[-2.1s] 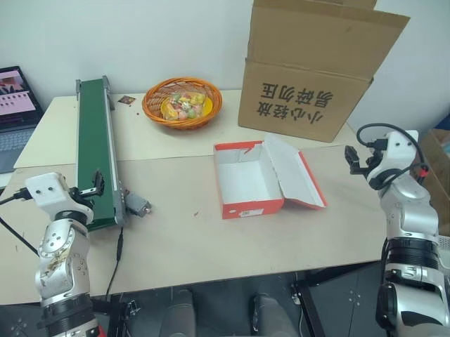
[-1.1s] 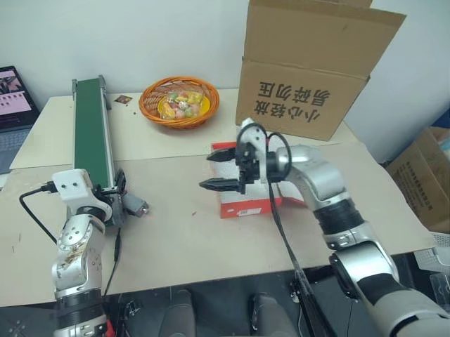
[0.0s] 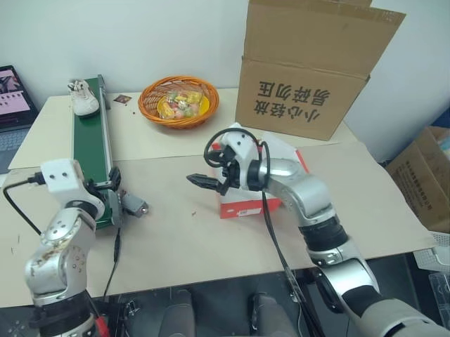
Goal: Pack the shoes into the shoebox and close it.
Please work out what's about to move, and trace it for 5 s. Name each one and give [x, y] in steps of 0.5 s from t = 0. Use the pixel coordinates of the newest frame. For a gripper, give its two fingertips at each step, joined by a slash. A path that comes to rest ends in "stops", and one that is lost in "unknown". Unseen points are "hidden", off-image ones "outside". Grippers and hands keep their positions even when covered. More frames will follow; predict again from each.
white sneaker: [84, 99] [80, 117] [83, 138] [84, 161] [84, 187] [88, 192] [103, 149] [172, 143] [196, 142] [208, 137] [232, 128]
left gripper: [116, 167]/[77, 165] [112, 167]/[72, 161] [99, 172]/[62, 165] [89, 175]/[54, 167] [90, 180]/[60, 172] [90, 193]/[70, 185] [101, 153]/[83, 149] [168, 150]/[153, 143] [191, 148]/[176, 142] [201, 146]/[184, 139] [212, 149]/[189, 137]
right gripper: [186, 177]/[206, 156] [219, 180]/[238, 162] [204, 188]/[220, 165] [196, 194]/[211, 168] [190, 190]/[206, 164] [186, 170]/[205, 144] [188, 167]/[207, 143] [196, 143]/[203, 142] [197, 122]/[201, 134] [204, 114]/[208, 129] [231, 109]/[234, 122]

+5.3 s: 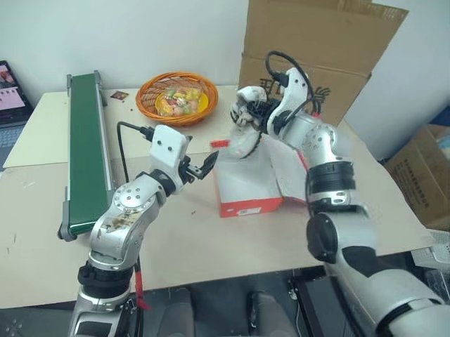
white sneaker: [247, 123] [246, 159] [252, 178] [262, 185] stops
white sneaker with loose laces: hidden hidden hidden hidden hidden [8, 65] [82, 81] [82, 95] [82, 115] [82, 135] [83, 154]
left gripper: [219, 150]/[192, 136] [211, 181]/[191, 156] [211, 186]/[193, 160] [213, 187]/[194, 160] [212, 181]/[193, 155] [136, 151]/[100, 148] [105, 161]/[65, 163] [100, 166]/[61, 168] [105, 175]/[67, 178] [104, 184]/[66, 187] [101, 185]/[67, 187]
right gripper: [247, 106]/[249, 118] [239, 142]/[242, 140] [243, 165]/[246, 159] [240, 178]/[246, 170] [235, 144]/[244, 139] [211, 166]/[225, 143] [195, 178]/[211, 154] [187, 178]/[204, 154] [186, 175]/[204, 153] [184, 174]/[203, 152] [184, 171]/[204, 151]

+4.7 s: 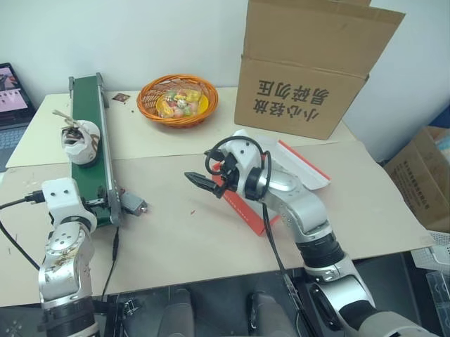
white sneaker with loose laces: [82, 143] [85, 159] [93, 160] [146, 130] [188, 126] [196, 120] [196, 118] [201, 118] [220, 109] [245, 88] [270, 66]
left gripper: [101, 187]/[63, 190] [102, 184]/[70, 184] [107, 173]/[82, 171] [153, 151]/[127, 145] [190, 147]/[164, 137] [196, 143]/[169, 133] [195, 143]/[167, 130] [202, 145]/[171, 131] [210, 150]/[179, 134] [213, 156]/[184, 135] [216, 162]/[189, 135]
right gripper: [184, 173]/[203, 152] [185, 169]/[205, 150] [186, 163]/[208, 145] [202, 125]/[214, 129] [215, 103]/[219, 121] [210, 109]/[216, 123] [202, 117]/[207, 129] [197, 108]/[204, 126] [211, 90]/[218, 111] [238, 76]/[242, 94] [266, 61]/[267, 76]

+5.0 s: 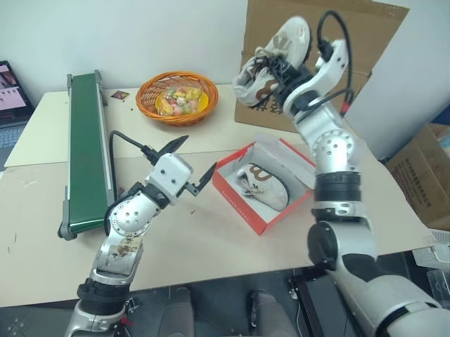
white sneaker: [263, 187] [263, 187] [265, 186] [265, 183] [263, 180] [263, 179] [262, 179] [261, 179] [256, 185] [249, 192] [247, 194]
white sneaker with loose laces: [272, 65] [257, 151] [260, 185] [257, 197] [253, 195] [254, 194] [252, 193] [251, 193] [243, 196] [232, 200] hidden
red shoebox with hinged lid: [267, 184] [267, 184] [267, 184] [267, 185] [266, 183] [266, 182] [265, 181] [264, 181] [256, 184] [246, 187] [243, 195]
left gripper: [217, 162]/[189, 136] [206, 175]/[180, 148] [198, 217]/[183, 183] [203, 213]/[187, 179] [203, 211]/[187, 177] [207, 206]/[191, 173] [212, 203]/[194, 170] [216, 200]/[198, 166] stops
right gripper: [268, 60]/[269, 75] [256, 145]/[258, 151] [255, 180]/[261, 182] [251, 195]/[258, 192] [242, 186]/[252, 182] [241, 136]/[249, 132] [276, 164]/[282, 160] [311, 192]/[315, 189] [292, 170]/[295, 170] [274, 153]/[277, 156] [248, 170]/[252, 169]

